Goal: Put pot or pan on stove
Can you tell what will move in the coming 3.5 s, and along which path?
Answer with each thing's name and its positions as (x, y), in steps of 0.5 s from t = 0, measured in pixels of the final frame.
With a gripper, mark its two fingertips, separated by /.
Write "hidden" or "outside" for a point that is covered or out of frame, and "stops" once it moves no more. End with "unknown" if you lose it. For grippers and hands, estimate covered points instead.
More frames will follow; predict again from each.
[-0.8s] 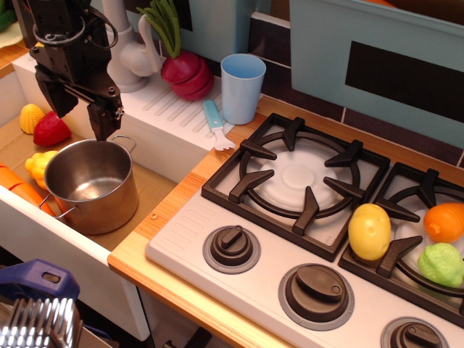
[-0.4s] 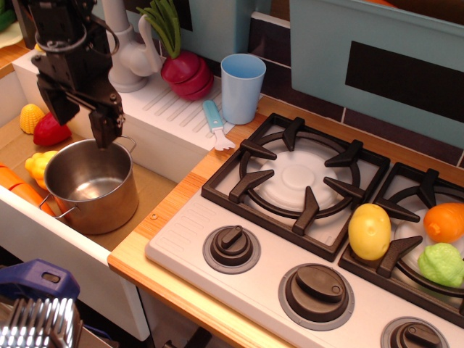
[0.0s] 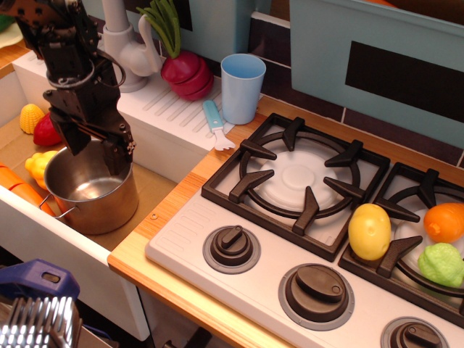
stainless steel pot: (91, 186) (91, 186) (89, 184) (84, 179) (78, 173) (134, 155) (190, 137) (246, 118)
black robot gripper: (75, 154)/(115, 174) (82, 185)/(121, 205) (89, 202)/(122, 219) (98, 199)/(118, 209) (107, 195)/(113, 199) (169, 176)/(177, 180) (232, 157)/(240, 160) (294, 138)/(304, 140)

